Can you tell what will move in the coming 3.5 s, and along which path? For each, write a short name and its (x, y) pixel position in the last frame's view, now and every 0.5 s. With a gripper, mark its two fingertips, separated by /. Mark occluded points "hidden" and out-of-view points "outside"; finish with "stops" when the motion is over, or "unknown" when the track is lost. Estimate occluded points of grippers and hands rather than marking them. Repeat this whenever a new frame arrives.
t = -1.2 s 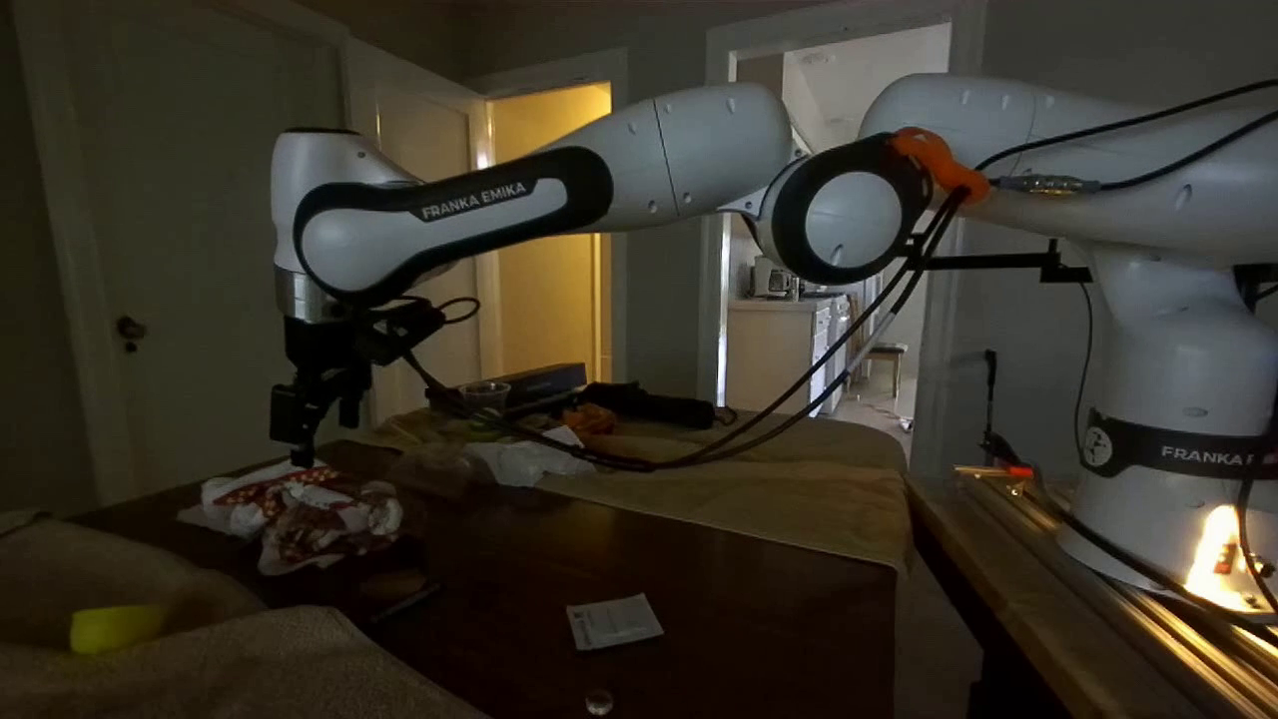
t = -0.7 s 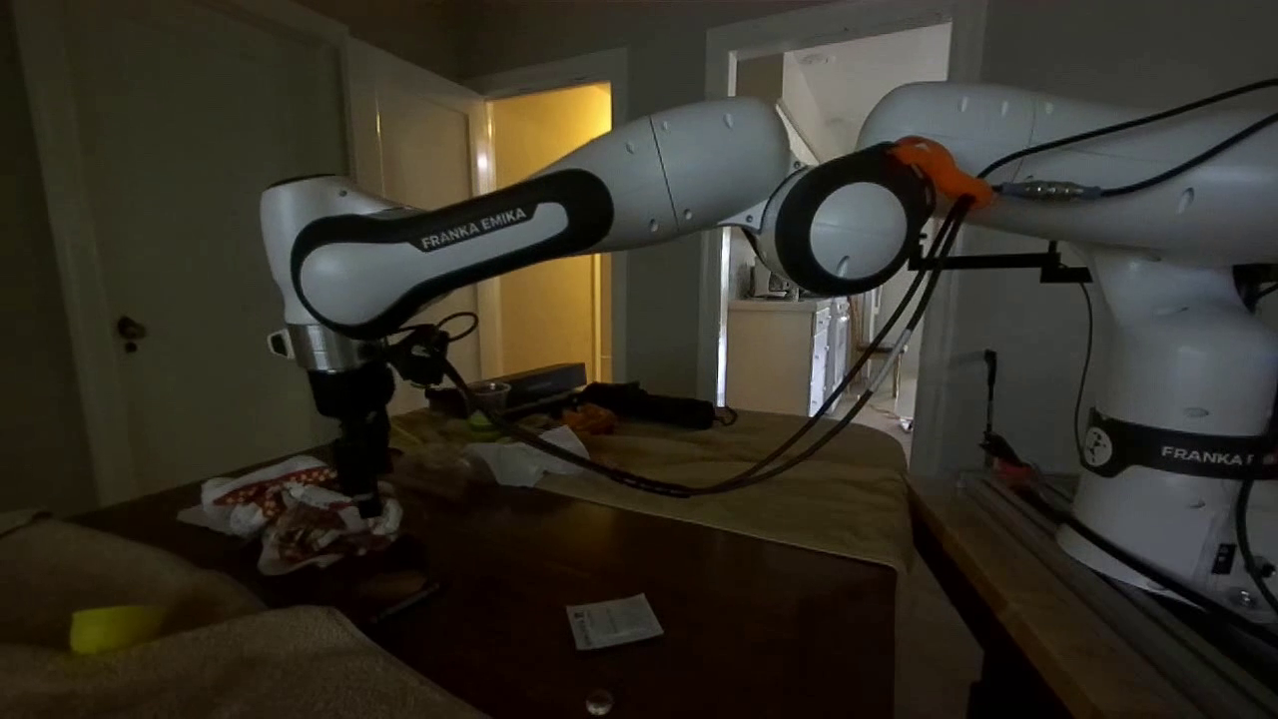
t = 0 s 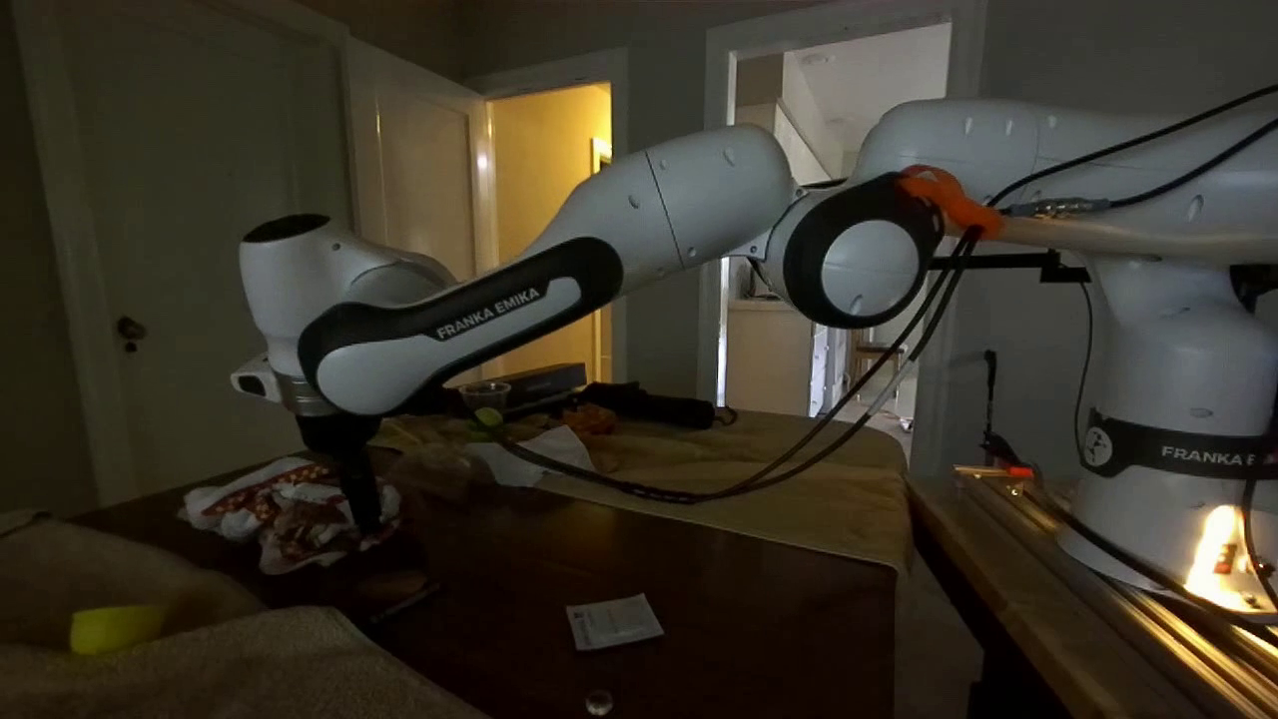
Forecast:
red and white patterned cloth: (292, 513) (292, 513) (276, 509) (260, 505) (254, 507) (267, 527) stops
gripper: (355, 480)/(370, 526) (353, 498)/(361, 524) (323, 516)/(324, 520) (257, 481)/(257, 484) (296, 475)/(296, 476) (315, 531)/(314, 531) (285, 478)/(265, 474) (275, 413)/(231, 427)

